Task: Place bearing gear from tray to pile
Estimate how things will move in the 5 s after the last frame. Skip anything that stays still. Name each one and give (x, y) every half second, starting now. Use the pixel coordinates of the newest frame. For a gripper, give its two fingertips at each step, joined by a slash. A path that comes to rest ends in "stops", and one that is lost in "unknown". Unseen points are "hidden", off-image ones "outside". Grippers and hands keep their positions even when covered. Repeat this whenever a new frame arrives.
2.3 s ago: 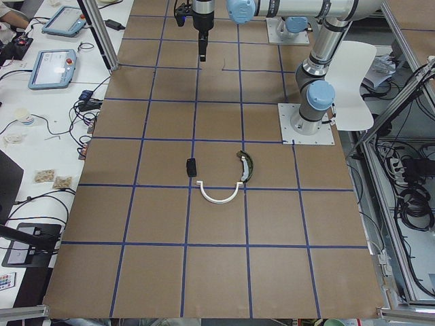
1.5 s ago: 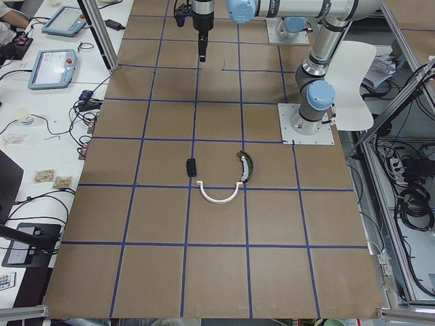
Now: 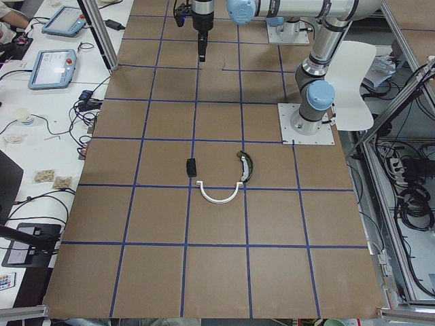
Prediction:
robot's right gripper: outside outside outside outside outside outside outside outside (199, 21)/(198, 19) (208, 49)/(208, 47) (213, 70)/(212, 67)

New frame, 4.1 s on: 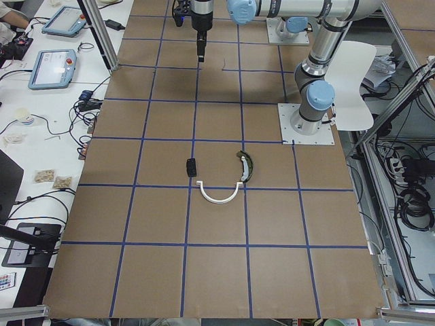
robot's left gripper: (202, 62)/(203, 49) (201, 62)/(203, 49) (201, 62)/(203, 49) (202, 62)/(203, 49) (204, 61)/(204, 47) (210, 65)/(209, 53) (215, 71)/(214, 60) (214, 76)/(214, 65) (212, 79)/(212, 69) (213, 78)/(213, 72) (212, 76)/(212, 73)
robot's right gripper: (201, 30)/(200, 28) (211, 56)/(210, 54) (214, 72)/(213, 70) (210, 67)/(209, 59) (196, 23)/(199, 16) outside outside outside outside outside outside

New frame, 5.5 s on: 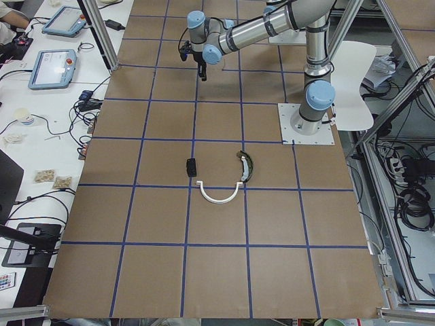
small black bearing gear: (204, 79) (202, 113) (204, 137) (208, 155) (212, 163) stops
small black bearing gear: hidden hidden hidden (205, 54) (210, 68) (211, 71) (212, 73) (212, 75) hidden hidden hidden
robot's left gripper: (205, 81)/(205, 78) (202, 115)/(203, 112) (209, 146)/(210, 142) (210, 156)/(210, 152) (203, 162)/(205, 147) (196, 133)/(197, 119) (196, 103)/(196, 91) (204, 80)/(203, 71) (210, 78)/(210, 69) (213, 80)/(212, 72) (214, 81)/(213, 73)
robot's right gripper: outside outside (197, 28)/(199, 26) (207, 58)/(208, 56) (212, 71)/(213, 69) (211, 72)/(214, 67) (196, 46)/(203, 39) (198, 9)/(205, 1) outside outside outside

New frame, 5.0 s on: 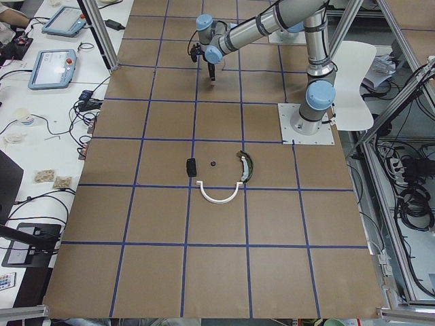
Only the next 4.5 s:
small black bearing gear: hidden hidden (212, 77) (211, 89) (210, 114) (209, 138) (209, 152) stops
robot's left gripper: (214, 81)/(213, 73) (214, 82)/(213, 74) (213, 80)/(213, 77) (209, 78)/(209, 75) (198, 99)/(199, 96) (207, 143)/(208, 139) (210, 155)/(211, 151) (205, 148)/(207, 135) (200, 94)/(200, 79) (206, 52)/(208, 40)

